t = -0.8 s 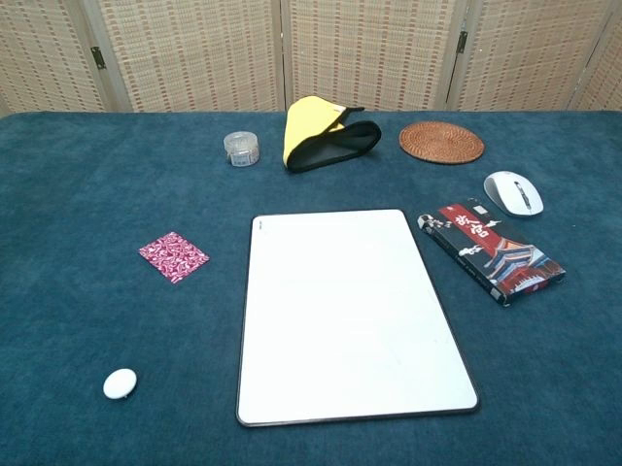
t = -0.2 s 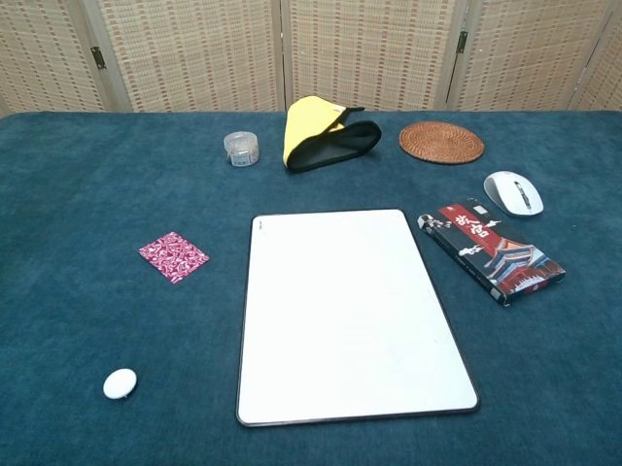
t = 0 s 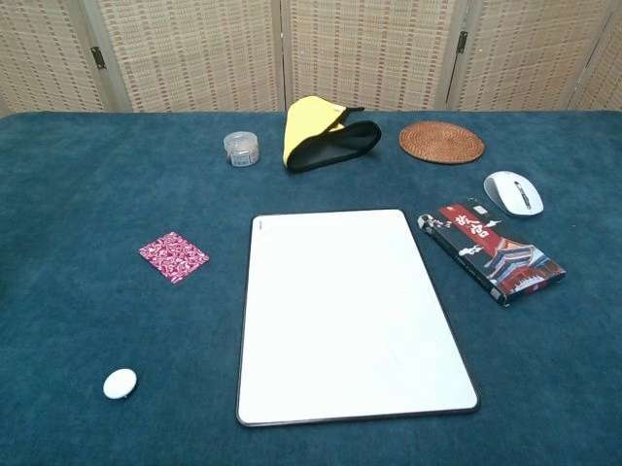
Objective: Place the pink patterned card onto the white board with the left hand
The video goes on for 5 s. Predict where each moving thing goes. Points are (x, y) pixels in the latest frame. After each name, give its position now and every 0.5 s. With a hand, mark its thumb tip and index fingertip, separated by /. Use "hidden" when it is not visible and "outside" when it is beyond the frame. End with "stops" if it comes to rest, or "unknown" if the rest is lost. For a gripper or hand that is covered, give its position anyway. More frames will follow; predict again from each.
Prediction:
pink patterned card: (174, 257) (174, 257) (174, 257) (174, 257) (174, 257) (173, 258) (172, 257) (181, 254) (245, 271) (296, 291) (308, 297)
silver robot hand: outside (26, 220)/(67, 177) (92, 255)/(144, 214) (121, 261)/(173, 226) (144, 267)/(193, 237) (148, 268)/(190, 242) (152, 267)/(189, 243) (160, 263)/(200, 238) (219, 279)/(265, 253) (267, 296)/(321, 263) (239, 296)/(293, 264)

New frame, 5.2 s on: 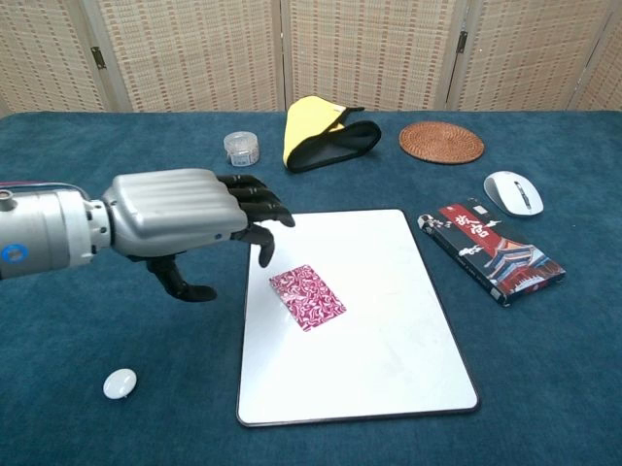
white round magnet: (120, 383) (120, 383) (120, 383) (119, 384) (118, 385) (127, 370) (164, 331) (262, 290) (310, 283) (312, 292) (312, 292)
silver robot hand: (213, 294)/(263, 264) (142, 344)/(190, 315) (102, 385)/(151, 355) (96, 396)/(141, 367) (100, 397)/(137, 373) (111, 383)/(144, 361) (150, 344)/(181, 322) (249, 302)/(277, 280) (297, 294)/(323, 273) (288, 288)/(325, 257) (258, 242)/(305, 183)

